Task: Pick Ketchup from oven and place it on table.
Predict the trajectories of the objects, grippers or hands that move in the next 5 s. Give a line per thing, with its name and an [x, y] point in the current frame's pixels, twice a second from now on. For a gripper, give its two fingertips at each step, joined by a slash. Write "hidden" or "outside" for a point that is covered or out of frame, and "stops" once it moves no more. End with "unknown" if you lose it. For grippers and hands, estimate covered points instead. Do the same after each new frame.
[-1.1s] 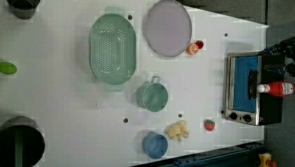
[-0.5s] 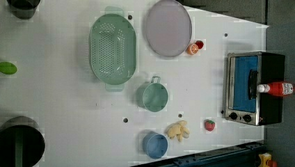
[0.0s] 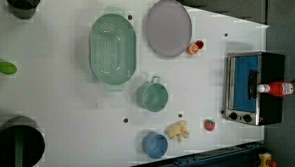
red ketchup bottle: [278, 89] [278, 89] [278, 89] [275, 89] [273, 90] [267, 87] [252, 72] [236, 58] [225, 48] stops
robot gripper: outside outside [282, 81]/[284, 96] [280, 82]/[282, 96] [279, 83]/[280, 96] [272, 83]/[274, 95] [244, 81]/[249, 92] [217, 80]/[223, 90] [198, 78]/[206, 88] [197, 75]/[206, 88] [198, 72]/[208, 88]

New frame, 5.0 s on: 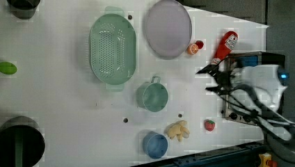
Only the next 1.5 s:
robot gripper: [195, 73]/[206, 89] [226, 56]/[236, 75] [256, 51]/[266, 72] [274, 58]/[285, 80]

